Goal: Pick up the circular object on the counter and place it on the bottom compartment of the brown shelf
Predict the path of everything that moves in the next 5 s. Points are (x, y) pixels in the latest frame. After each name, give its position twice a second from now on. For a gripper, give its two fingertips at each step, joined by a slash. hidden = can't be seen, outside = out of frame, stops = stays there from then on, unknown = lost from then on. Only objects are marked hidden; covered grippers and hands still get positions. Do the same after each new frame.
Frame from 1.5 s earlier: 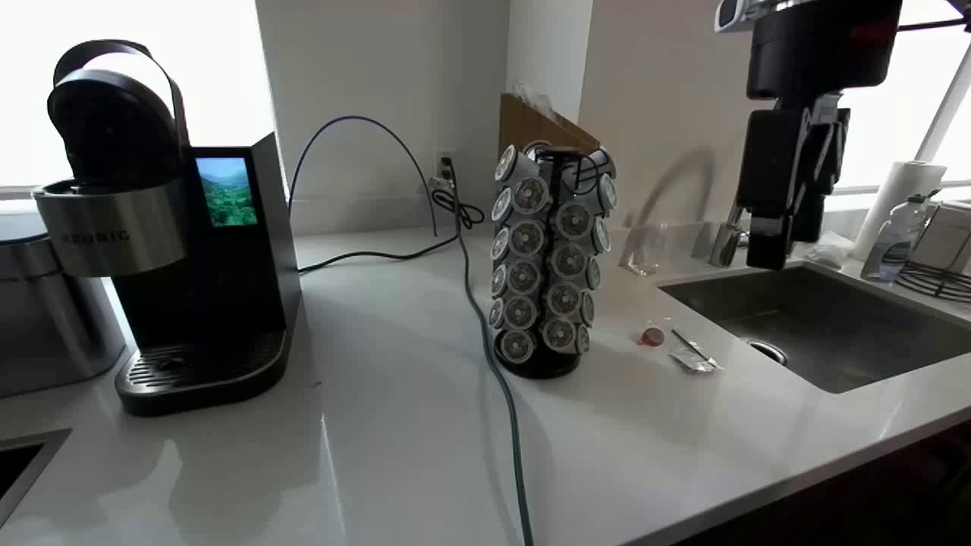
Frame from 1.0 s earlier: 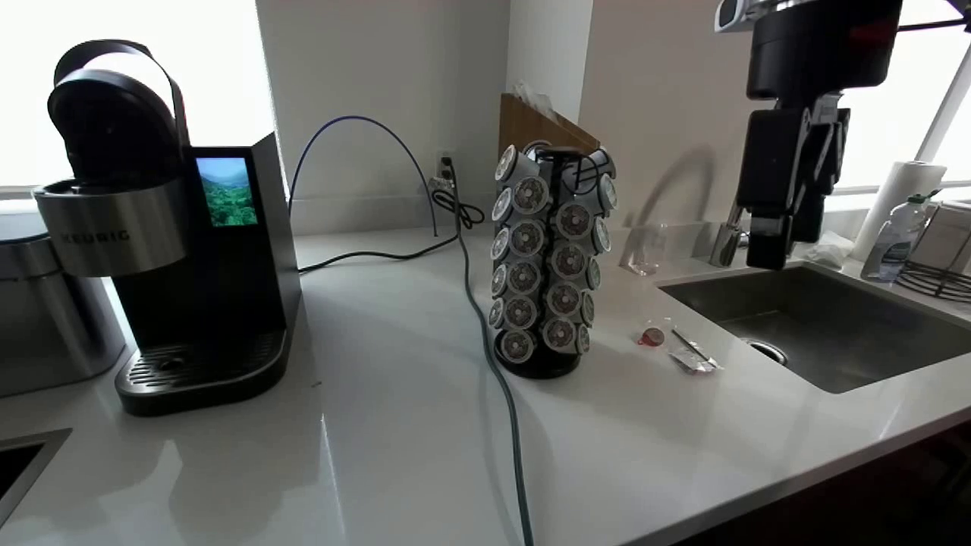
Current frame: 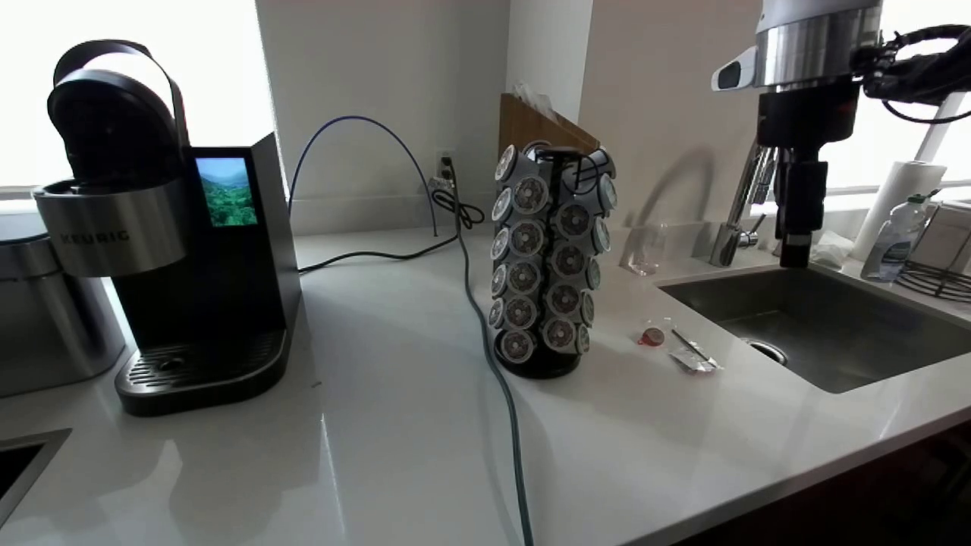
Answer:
gripper: (786, 239)/(793, 266) (728, 249)/(745, 274) (722, 253)/(738, 277) (704, 255)/(715, 279) (676, 275)/(687, 297) (668, 287)/(678, 309) (664, 290)/(673, 312) (657, 310)/(663, 329) (647, 321)/(647, 335) stops

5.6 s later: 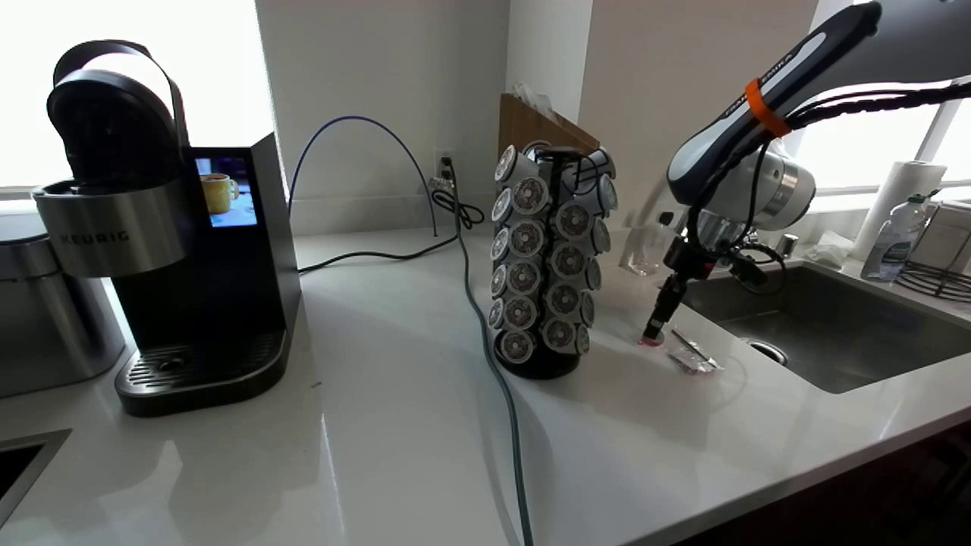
small red creamer cup: (652, 335) (651, 337) (643, 330) (634, 322) (630, 318) (630, 318) (630, 318) (630, 318) (630, 318) (627, 316) (619, 303)
gripper: (652, 330)/(650, 338) (652, 327)/(651, 333) (653, 330)/(653, 335) (649, 305)/(647, 308) (639, 245)/(637, 249) (643, 264)/(641, 271) (650, 287)/(648, 301) (644, 305)/(643, 319) (634, 318)/(633, 329) (630, 320)/(629, 325) (618, 307)/(617, 311)

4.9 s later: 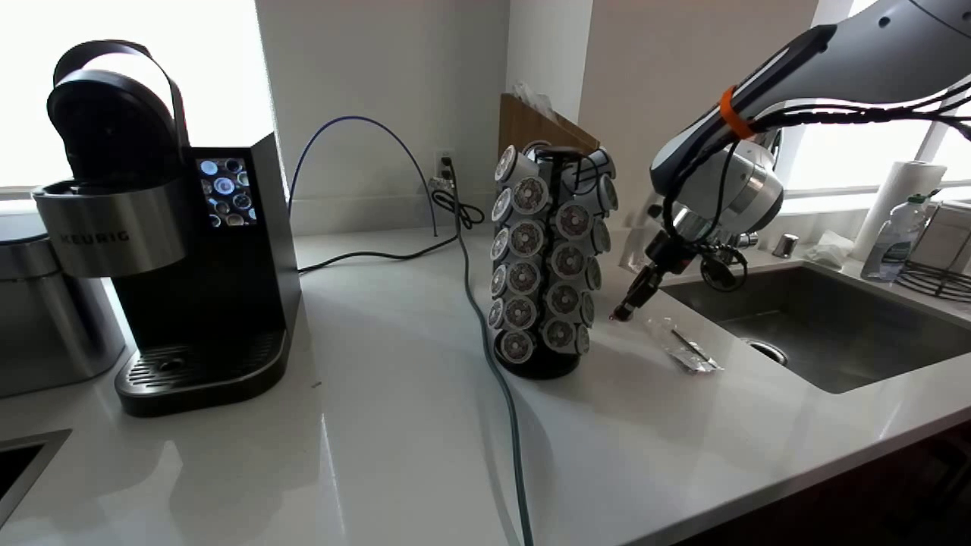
small red creamer cup: (622, 311) (610, 285) (598, 265) hidden hidden hidden hidden hidden hidden hidden hidden
gripper: (622, 315)/(621, 320) (610, 285)/(609, 289) (596, 267)/(595, 271) (585, 269)/(585, 274) (572, 265)/(571, 270) (561, 264)/(559, 273) (576, 259)/(572, 277) (609, 259)/(599, 277) (676, 271)/(662, 291) (755, 293)/(742, 304) (768, 261)/(748, 257)

